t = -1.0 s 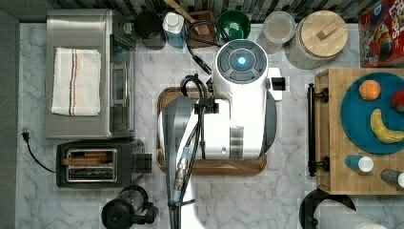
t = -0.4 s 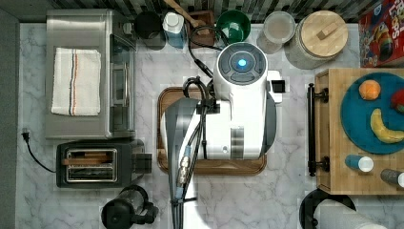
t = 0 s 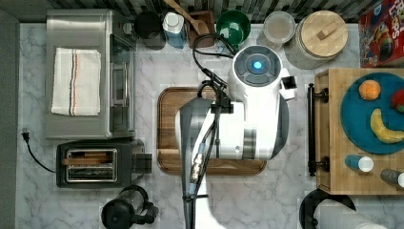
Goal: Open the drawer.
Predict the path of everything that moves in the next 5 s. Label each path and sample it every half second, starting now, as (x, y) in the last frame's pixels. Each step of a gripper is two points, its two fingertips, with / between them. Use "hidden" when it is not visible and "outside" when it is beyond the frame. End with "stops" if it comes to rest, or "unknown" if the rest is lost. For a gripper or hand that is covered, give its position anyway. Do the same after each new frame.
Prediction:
gripper: (260, 116)/(232, 100) (284, 111)/(252, 105) (311, 108)/(278, 106) (321, 103)/(290, 105) (328, 109)/(297, 112) (328, 108)/(299, 109) (321, 112)/(293, 112) (327, 116)/(299, 116) (321, 119)/(294, 118) stops

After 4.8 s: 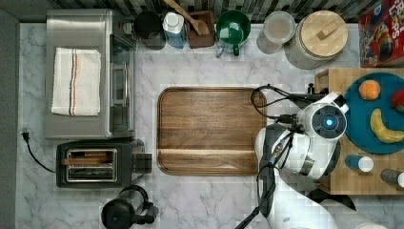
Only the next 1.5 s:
wooden drawer with black handle: (357, 130) (355, 130) (340, 130) (316, 130)
gripper: (320, 120)/(293, 118) (318, 120)/(291, 118) (301, 117)/(275, 112) (272, 115)/(247, 111)

